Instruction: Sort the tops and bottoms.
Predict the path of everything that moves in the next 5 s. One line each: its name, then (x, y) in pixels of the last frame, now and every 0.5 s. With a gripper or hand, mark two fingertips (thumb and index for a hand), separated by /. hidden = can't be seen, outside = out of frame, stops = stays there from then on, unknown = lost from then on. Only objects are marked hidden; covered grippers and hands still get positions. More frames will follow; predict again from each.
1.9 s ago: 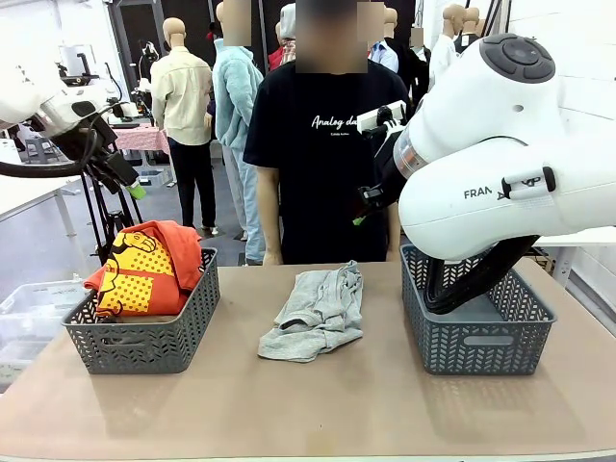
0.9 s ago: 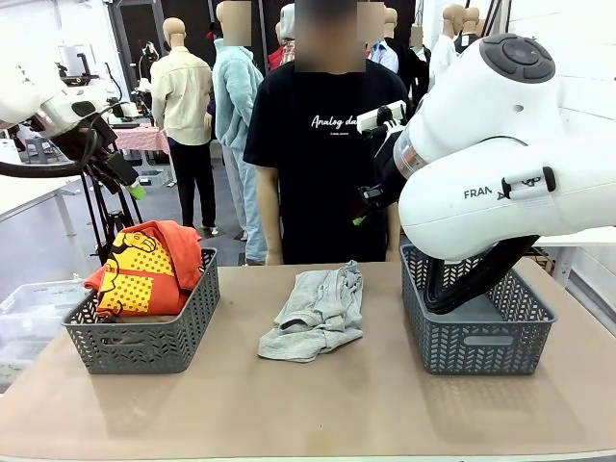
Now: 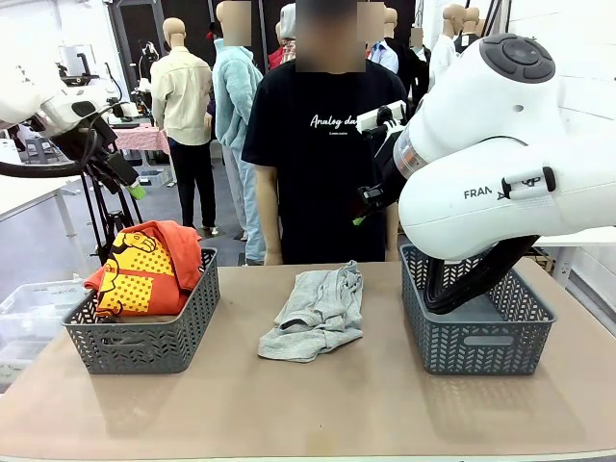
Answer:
hand on the left: (279, 278)/(270, 287) (284, 264)/(280, 272) outside outside outside outside outside outside outside outside outside
robot's left gripper: (139, 197)/(117, 191) (139, 197)/(117, 191) (139, 197)/(117, 191) (148, 191)/(131, 179) (122, 198)/(128, 177) (129, 201)/(134, 182) stops
robot's right gripper: (397, 205)/(354, 218) (397, 205)/(354, 218) (397, 205)/(354, 218) (397, 205)/(354, 218) (397, 205)/(354, 218) (397, 205)/(354, 218) (371, 212)/(330, 229) (308, 241)/(277, 258) (327, 267)/(299, 285) (329, 273)/(301, 291) (338, 297)/(309, 312)

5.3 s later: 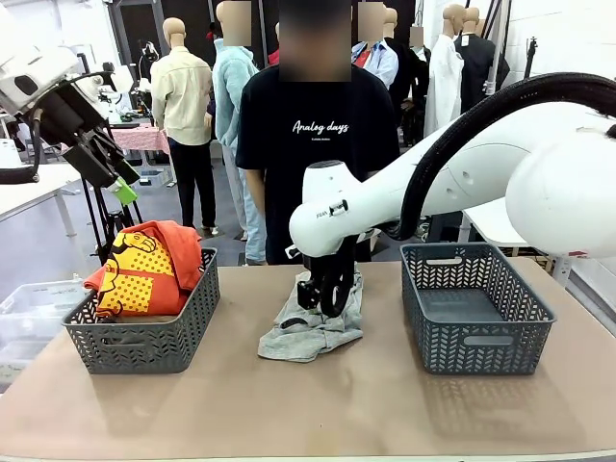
grey shirt: (317, 316) (317, 316) (315, 312) (311, 286) (306, 240) (304, 214) stops
hand on the left: outside outside outside outside outside outside outside outside outside (261, 246)/(256, 253) (216, 218)/(211, 229)
robot's right gripper: (339, 303)/(311, 317) (332, 310)/(320, 315) (327, 309)/(325, 309) (316, 212)/(314, 213) (305, 145)/(303, 146) (304, 137)/(302, 138) stops

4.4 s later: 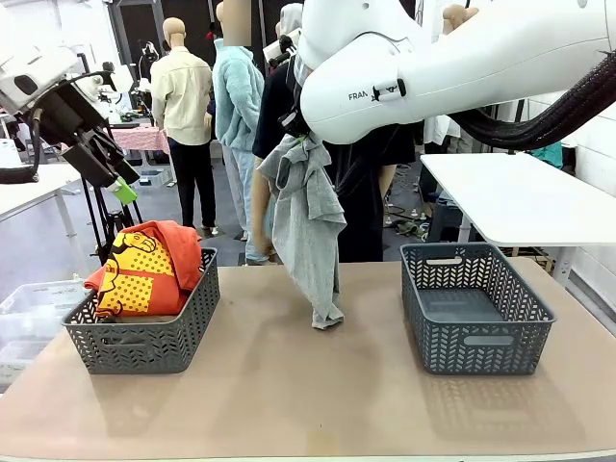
grey shirt: (307, 217) (307, 217) (307, 217) (307, 217) (307, 217) (307, 217) (282, 202) (212, 169) (131, 140) (136, 186) (149, 225)
hand on the left: (270, 252)/(265, 258) (225, 223)/(220, 234) (179, 194)/(174, 209) (149, 177)/(144, 194) (142, 178)/(137, 195) (141, 177)/(137, 193) (149, 175)/(144, 192) (175, 188)/(170, 203) (230, 224)/(223, 233) (296, 251)/(294, 259) (292, 259)/(286, 267)
robot's left gripper: (131, 201)/(135, 181) (131, 201)/(135, 181) (131, 201)/(135, 181) (131, 201)/(135, 181) (106, 188)/(110, 171) (54, 160)/(60, 144) (46, 158)/(52, 142) stops
robot's right gripper: (304, 137)/(301, 138) (304, 137)/(301, 138) (304, 137)/(301, 138) (304, 137)/(301, 138) (304, 137)/(301, 138) (304, 137)/(301, 138) (288, 134)/(285, 135) (203, 56)/(200, 57) (107, 25)/(104, 26) (126, 78)/(124, 79) (142, 182)/(139, 183)

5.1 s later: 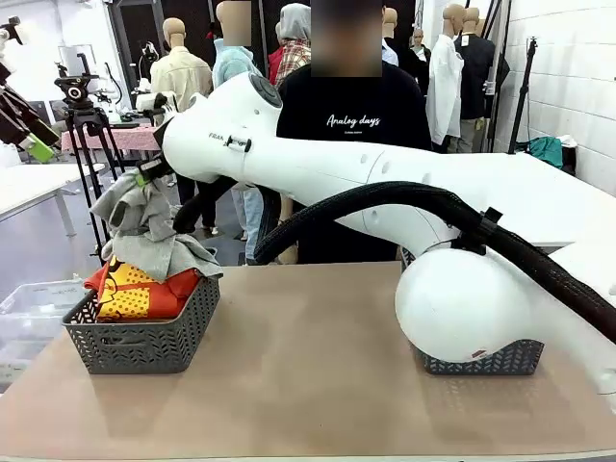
grey shirt: (151, 233) (153, 254) (154, 271) stops
hand on the left: (292, 261)/(284, 269) outside outside outside (295, 269)/(289, 276) (298, 269)/(291, 277) (300, 269)/(293, 277) (300, 269)/(294, 277) (300, 269)/(294, 277) (297, 270)/(290, 278) (294, 271)/(286, 279)
robot's right gripper: (142, 182)/(140, 183) (148, 219)/(146, 220) (166, 282)/(164, 282) (166, 295)/(164, 296) (163, 267)/(153, 272) (167, 239)/(141, 250) (174, 234)/(143, 246) (176, 233)/(144, 245) (176, 233)/(144, 245) (175, 227)/(144, 239) (219, 149)/(188, 157)

